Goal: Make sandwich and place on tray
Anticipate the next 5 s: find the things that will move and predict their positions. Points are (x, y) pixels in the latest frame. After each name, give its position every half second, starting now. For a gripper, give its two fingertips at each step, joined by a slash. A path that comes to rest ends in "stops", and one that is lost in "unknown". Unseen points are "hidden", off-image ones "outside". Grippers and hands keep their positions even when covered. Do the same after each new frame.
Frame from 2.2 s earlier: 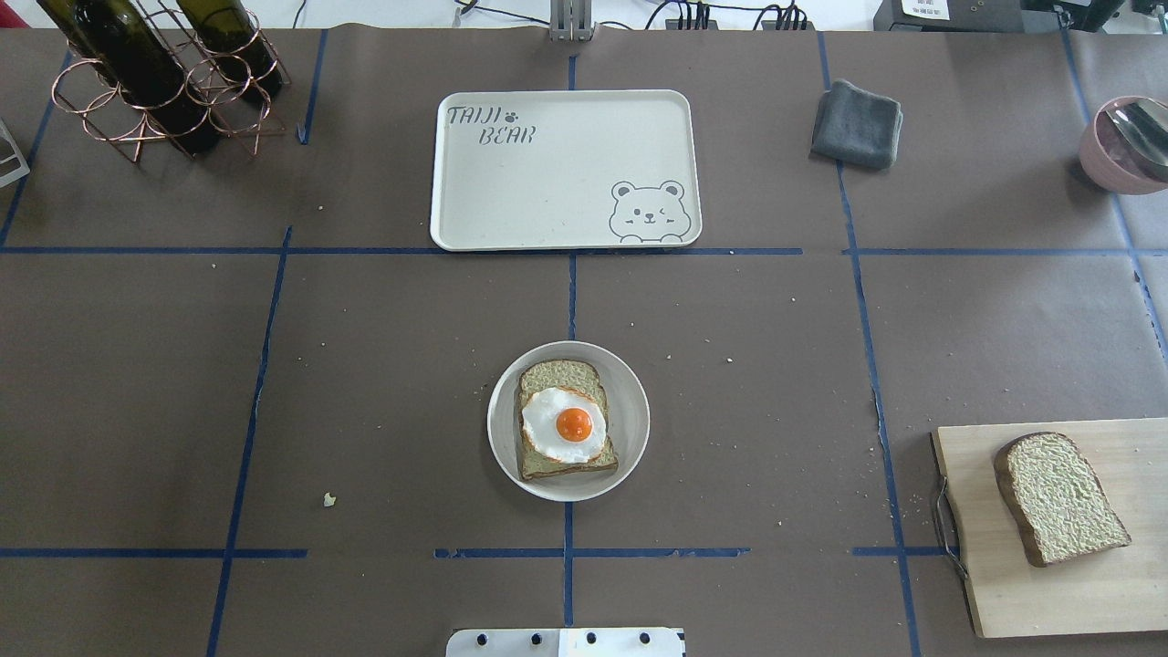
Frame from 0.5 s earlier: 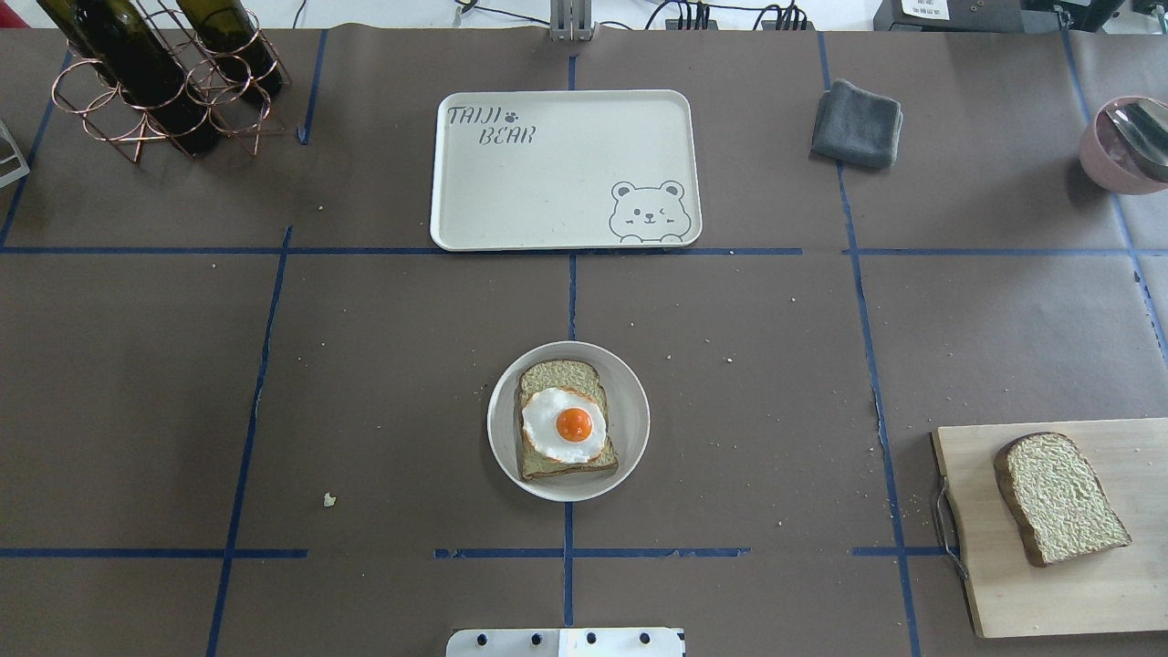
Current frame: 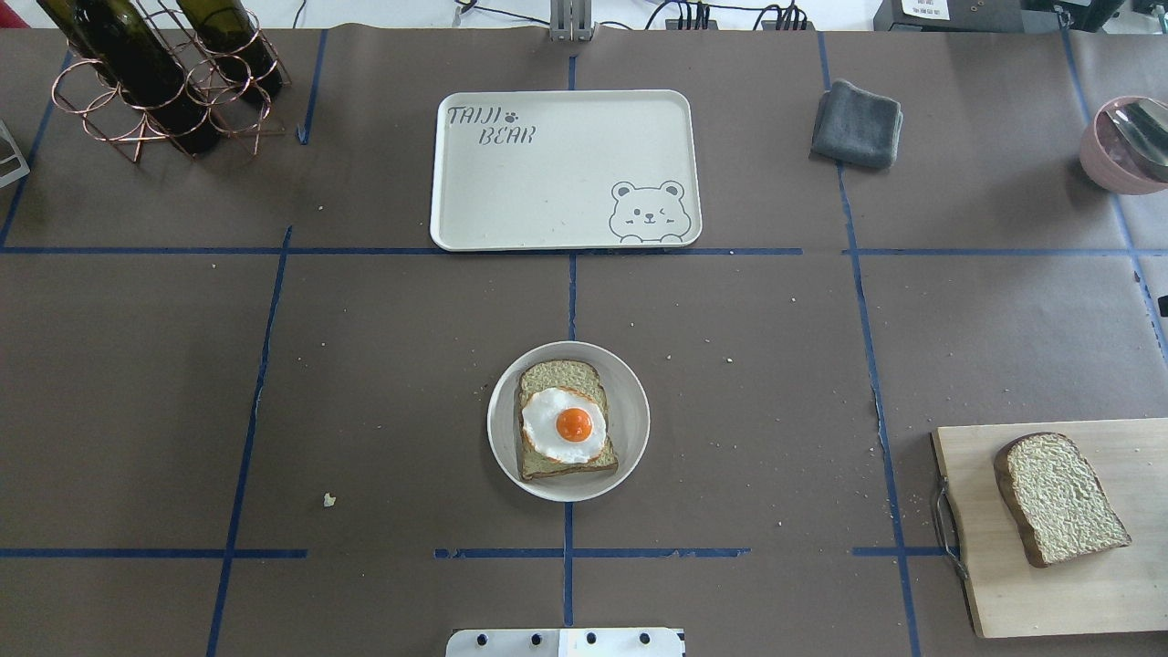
plain bread slice: (1060, 498) (1060, 498) (1060, 498) (1060, 498) (1060, 498) (1061, 498) (1071, 498) (1064, 494) (1010, 452) (931, 386) (834, 332)
robot's left gripper: outside outside/(33, 187) outside/(55, 188) (3, 181)/(63, 190) stops
robot's right gripper: (1166, 306)/outside (1143, 368)/outside (1116, 433)/outside (1102, 462)/(1166, 463) (1081, 486)/(1142, 481) (1076, 498)/(1131, 492) (1088, 499)/(1112, 497) (1092, 496)/(1097, 495) (1082, 480)/(1087, 480) (1047, 422)/(1051, 422) (856, 338)/(860, 340)

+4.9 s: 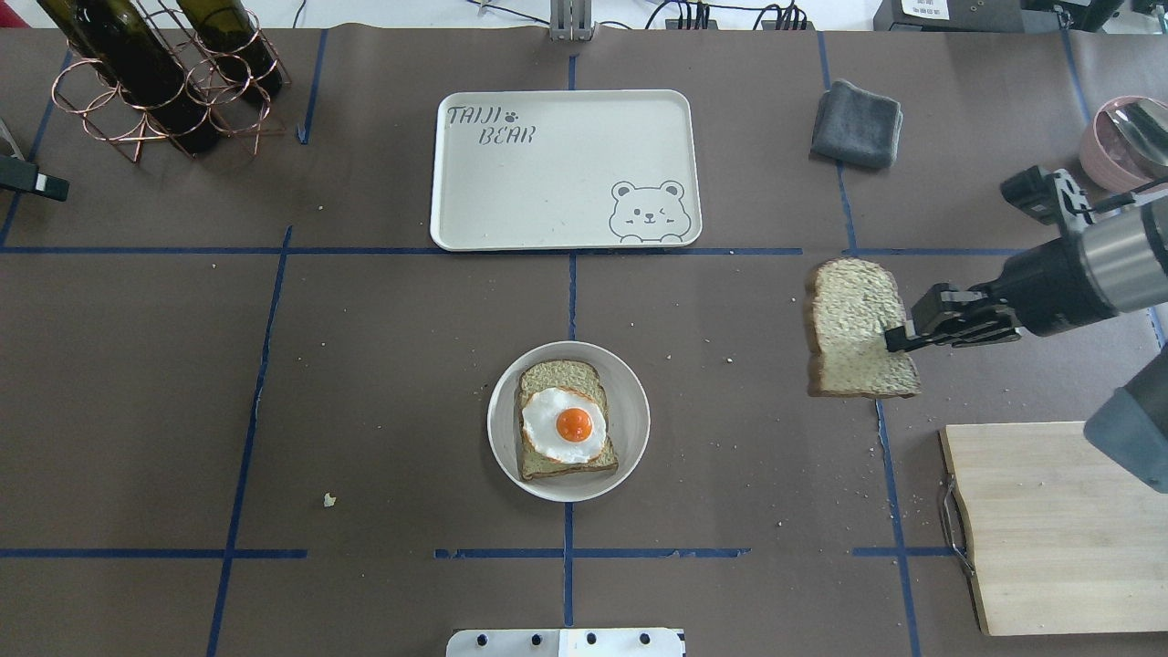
plain bread slice: (861, 328) (645, 358) (570, 384) (562, 404) stops
robot's left gripper: (5, 184)/(64, 192) (4, 184)/(64, 192) (4, 185)/(63, 193) (4, 185)/(63, 193) (13, 176)/(72, 184) (130, 160)/(187, 156) (325, 236)/(382, 221) (429, 331)/(478, 320) (470, 389)/(501, 383) (483, 408)/(506, 404) (489, 410)/(507, 408)
robot's right gripper: (885, 342)/(889, 343) (677, 363)/(682, 364) (604, 392)/(609, 392) (596, 412)/(602, 412) (581, 398)/(621, 402) (616, 322)/(688, 336) (720, 272)/(793, 278) (799, 252)/(872, 254) (811, 244)/(884, 247) stops

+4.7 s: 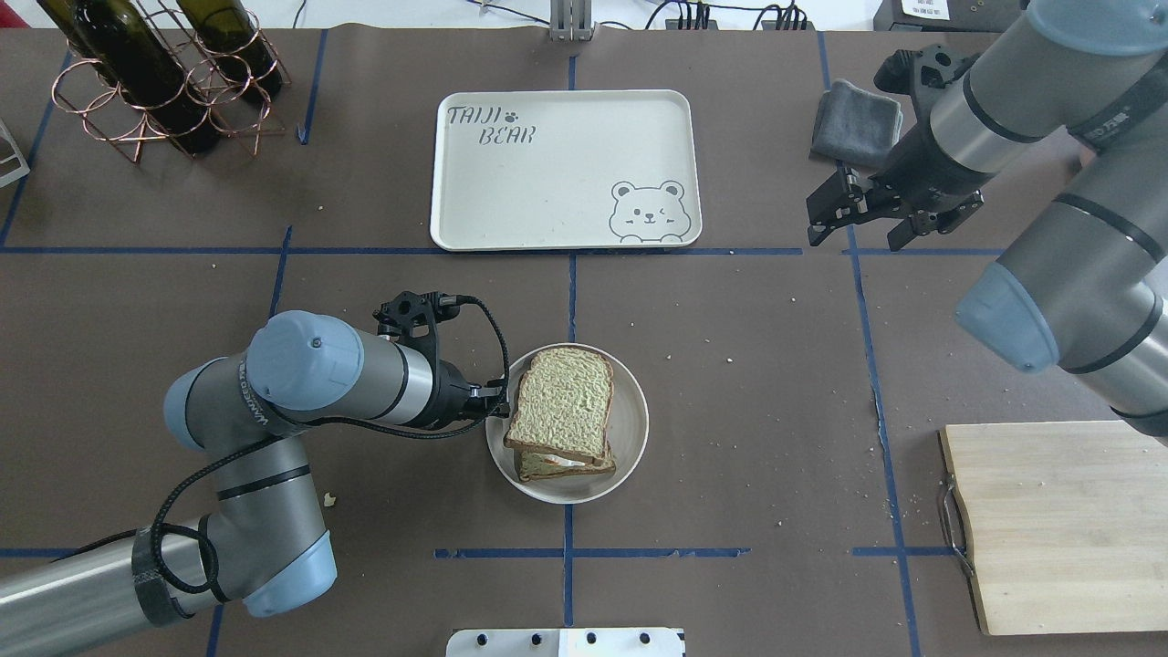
plain bread slice: (560, 405) (562, 405) (563, 405) (567, 400) (578, 387) (574, 320) (570, 221) (557, 151) (547, 122) stops
round white plate: (568, 423) (568, 423) (568, 423) (573, 420) (582, 407) (581, 344) (580, 246) (568, 173) (558, 140) stops
bread slice with egg topping: (564, 423) (566, 423) (566, 423) (571, 420) (580, 408) (580, 346) (579, 249) (568, 176) (558, 145) stops
fried egg: (562, 427) (564, 427) (564, 427) (569, 423) (579, 410) (578, 346) (577, 247) (566, 173) (556, 141) stops
robot's left gripper: (484, 410)/(506, 407) (491, 412)/(506, 410) (492, 417)/(507, 415) (497, 417)/(504, 416) (506, 412)/(509, 411) (505, 366)/(508, 365) (509, 273)/(512, 271) (502, 207)/(505, 205) (500, 179)/(502, 177) (503, 178)/(506, 176) (487, 193)/(514, 166)
robot's right gripper: (814, 239)/(886, 244) (814, 239)/(887, 244) (814, 238)/(887, 244) (815, 236)/(888, 242) (825, 227)/(898, 233) (858, 214)/(931, 220) (926, 205)/(1000, 202) (970, 201)/(1043, 193) stops

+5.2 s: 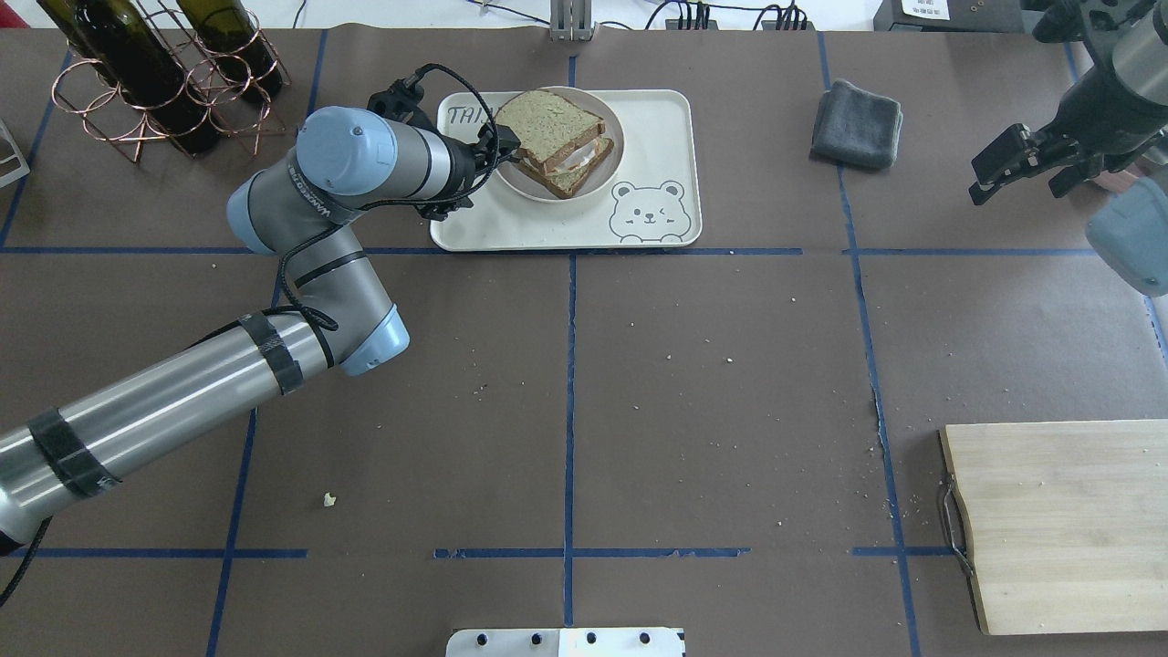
robot's left gripper: (471, 198)/(510, 161) (418, 203)/(471, 171) (277, 141)/(351, 135) (118, 85)/(200, 112) outside/(8, 106) outside outside outside outside outside outside
robot's right gripper: (976, 199)/(1050, 192) (994, 191)/(1070, 185) (1057, 200)/(1136, 188) (1158, 203)/outside outside outside outside outside outside outside outside

